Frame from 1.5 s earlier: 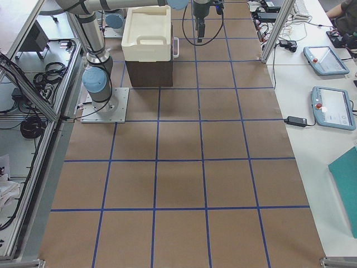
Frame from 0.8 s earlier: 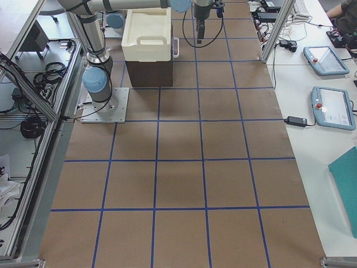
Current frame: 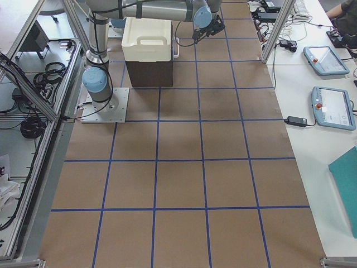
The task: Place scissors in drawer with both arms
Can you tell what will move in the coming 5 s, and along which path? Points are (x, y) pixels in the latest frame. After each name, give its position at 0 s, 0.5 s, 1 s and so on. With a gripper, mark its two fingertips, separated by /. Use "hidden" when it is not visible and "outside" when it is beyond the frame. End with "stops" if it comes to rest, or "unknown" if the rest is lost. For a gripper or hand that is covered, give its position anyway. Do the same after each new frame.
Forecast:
robot's left gripper: outside outside outside outside outside outside (198, 1)/(189, 1) (200, 7)/(190, 6) stops
robot's right gripper: (207, 37)/(196, 43) (202, 43)/(190, 45) (197, 43)/(184, 44) (200, 45)/(187, 43) (199, 48)/(186, 45) (193, 48)/(181, 44) (190, 50)/(179, 44) (189, 52)/(177, 46) (188, 52)/(176, 46) stops

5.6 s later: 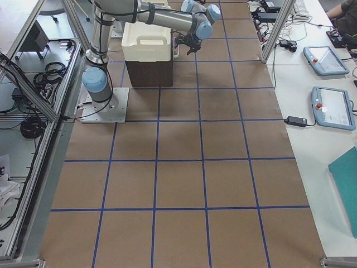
wooden drawer with white handle: (158, 51) (160, 51) (162, 51) (165, 51) (167, 51) (169, 51) (171, 51) (174, 51) (177, 51) (178, 52) (180, 52)
robot's left gripper: (201, 9)/(191, 9) (201, 10)/(191, 10) (198, 10)/(194, 10) (199, 7)/(195, 7) outside outside outside outside stops
robot's right gripper: (186, 54)/(175, 48) (190, 55)/(178, 50) (193, 54)/(181, 50) (197, 54)/(184, 51) (199, 55)/(187, 52) (202, 55)/(189, 52) (204, 54)/(192, 51) (206, 53)/(193, 51) (208, 55)/(195, 53) (210, 55)/(197, 53) (212, 54)/(199, 53)

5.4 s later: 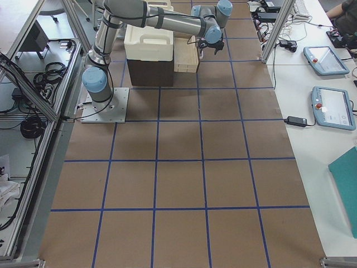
wooden drawer with white handle: (182, 52) (184, 52) (186, 52) (188, 52) stops
robot's left gripper: outside outside outside outside outside outside (189, 5)/(184, 5) (188, 16)/(183, 16) (190, 26)/(185, 26) (188, 36)/(184, 36) (188, 43)/(183, 43)
robot's right gripper: (214, 54)/(201, 53) (217, 54)/(204, 53) (219, 54)/(205, 53) (221, 53)/(207, 53) (223, 53)/(209, 53) (224, 50)/(210, 50) (222, 47)/(207, 47) (209, 46)/(192, 46) (195, 40)/(179, 42) (189, 34)/(177, 41) (189, 34)/(182, 45)

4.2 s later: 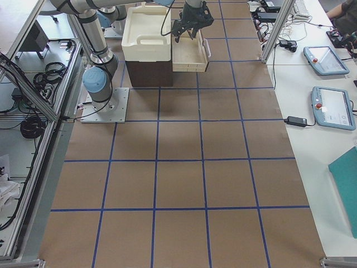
robot's left gripper: (190, 30)/(185, 30) (188, 39)/(183, 39) (188, 45)/(183, 45) (187, 47)/(182, 47) (186, 47)/(181, 47) (190, 46)/(178, 46) (191, 43)/(178, 43) (199, 28)/(185, 30) (203, 3)/(192, 9) outside outside
robot's right gripper: (192, 37)/(177, 42) (188, 34)/(177, 43) (189, 34)/(184, 46) (191, 34)/(190, 46) (190, 35)/(190, 47) (190, 36)/(189, 47) (191, 36)/(191, 47) (190, 34)/(190, 45) (192, 32)/(192, 42) stops

